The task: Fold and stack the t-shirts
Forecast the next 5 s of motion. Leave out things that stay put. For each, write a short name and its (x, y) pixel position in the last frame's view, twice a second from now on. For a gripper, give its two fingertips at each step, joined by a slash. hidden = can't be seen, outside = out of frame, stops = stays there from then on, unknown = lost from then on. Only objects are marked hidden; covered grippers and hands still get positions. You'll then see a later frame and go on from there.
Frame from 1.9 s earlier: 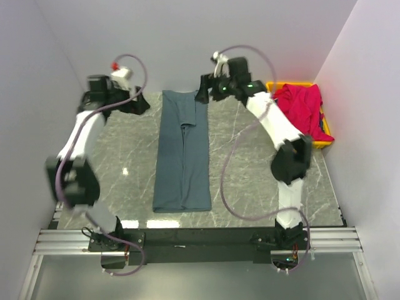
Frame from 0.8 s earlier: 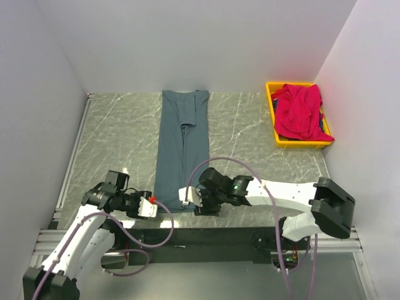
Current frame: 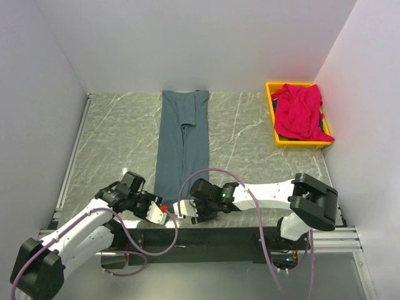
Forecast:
blue-grey t-shirt: (183, 152) (183, 152) (183, 152) (183, 152) (183, 149) (184, 140) (184, 132) (184, 128) stops
robot's left gripper: (159, 203)/(155, 213) (159, 203)/(156, 212) (159, 203)/(155, 212) (158, 206)/(156, 208) (158, 202)/(158, 202) (160, 166)/(160, 166) (163, 137)/(163, 137) (162, 127)/(162, 127) (156, 115)/(160, 126) (154, 145)/(157, 155) (161, 155)/(161, 165)
robot's right gripper: (202, 218)/(200, 209) (203, 216)/(201, 206) (205, 215)/(202, 205) (201, 207)/(201, 207) (203, 202)/(203, 202) (205, 168)/(205, 168) (204, 137)/(204, 137) (203, 128)/(203, 128) (202, 127)/(207, 110) (204, 151)/(206, 139) (205, 165)/(206, 156)

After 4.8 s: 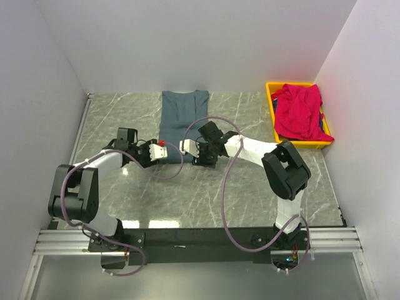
blue-grey t-shirt: (184, 127) (184, 127) (185, 138) (187, 155) (188, 165) (188, 169) (187, 186) (186, 190) (186, 190) (186, 190) (187, 187)
robot's left gripper: (158, 151)/(159, 162) (163, 158)/(163, 160) (161, 144)/(161, 144) (157, 180)/(157, 180) (163, 159)/(163, 159) (166, 156)/(166, 156) (163, 176)/(163, 180) (180, 163)/(180, 172) (190, 176)/(189, 185) (189, 182)/(189, 182) (189, 168)/(189, 168)
robot's right gripper: (204, 166)/(205, 155) (207, 159)/(207, 159) (209, 147)/(209, 147) (217, 180)/(217, 180) (216, 157)/(216, 157) (212, 156)/(212, 156) (214, 185)/(215, 181) (201, 153)/(202, 153) (186, 165)/(186, 165) (186, 174)/(186, 174) (187, 175)/(187, 175)

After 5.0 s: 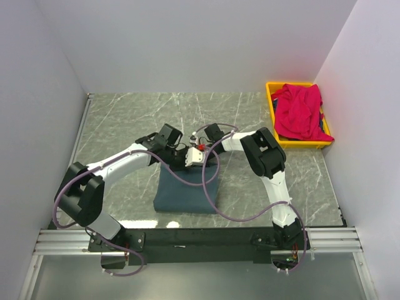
blue-grey t-shirt: (187, 187) (187, 183) (187, 184) (187, 185) (187, 183) (187, 180) (187, 180) (187, 180) (187, 179) (189, 176) (193, 169)
robot's left gripper: (189, 170)/(189, 170) (190, 159)/(190, 159) (188, 163)/(188, 163) (188, 162)/(188, 162) (189, 157)/(189, 157) (188, 159)/(188, 159) (190, 151)/(190, 159) (161, 142)/(168, 152) (158, 163)/(166, 165) (166, 160)/(166, 160) (167, 153)/(167, 153)
robot's right gripper: (187, 175)/(187, 175) (188, 174)/(188, 174) (190, 166)/(190, 166) (191, 174)/(191, 174) (191, 174)/(191, 174) (192, 171)/(192, 171) (203, 131)/(208, 132) (218, 153)/(224, 155) (212, 164)/(218, 167) (212, 159)/(212, 159) (220, 153)/(220, 153)

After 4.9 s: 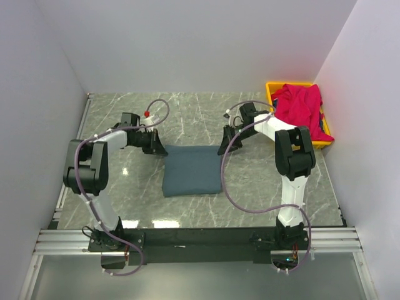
robot's left gripper: (167, 154)/(167, 154) (164, 147)/(169, 147) (164, 172)/(169, 171) (169, 181)/(173, 180) (170, 181)/(173, 181) (171, 183)/(172, 183) (168, 180)/(169, 180) (170, 164)/(171, 164) (187, 181)/(187, 181) (175, 177)/(175, 177) (180, 143)/(180, 143)
robot's right gripper: (219, 154)/(219, 154) (218, 141)/(223, 142) (219, 168)/(223, 170) (217, 175)/(220, 177) (218, 182)/(224, 184) (218, 184)/(218, 184) (220, 184)/(220, 184) (217, 166)/(219, 166) (202, 184)/(202, 184) (208, 175)/(208, 175) (201, 140)/(202, 140)

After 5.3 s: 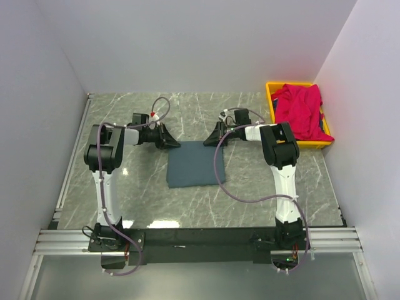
blue-grey t-shirt: (196, 164) (195, 163) (195, 163) (186, 155) (148, 139) (117, 132) (111, 132) (111, 133) (111, 131) (108, 121) (107, 117)
robot's left gripper: (179, 145)/(179, 145) (162, 123)/(167, 122) (185, 153)/(201, 156) (177, 160)/(194, 161) (132, 144)/(148, 142) (94, 135)/(111, 136) (90, 137)/(110, 136) (97, 161)/(117, 158) (103, 158)/(121, 153) (103, 142)/(120, 138) (101, 138)/(119, 137)
robot's right gripper: (204, 144)/(204, 144) (218, 116)/(224, 121) (237, 134)/(250, 135) (242, 139)/(256, 138) stops

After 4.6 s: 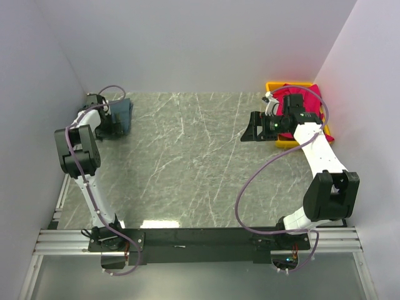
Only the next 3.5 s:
blue-grey t-shirt: (107, 118) (107, 117) (107, 117) (108, 113) (109, 108) stops
robot's left gripper: (103, 140)/(120, 136) (99, 141)/(118, 141) (92, 139)/(110, 140) (92, 131)/(110, 132) (96, 123)/(114, 125) (96, 124)/(116, 127) (111, 113)/(132, 121) (121, 153)/(140, 157)
robot's right gripper: (241, 139)/(255, 139) (241, 140)/(255, 140) (241, 140)/(255, 141) (241, 140)/(255, 141) (241, 141)/(255, 142) (245, 137)/(259, 137) (254, 140)/(271, 136) (254, 166)/(271, 163)

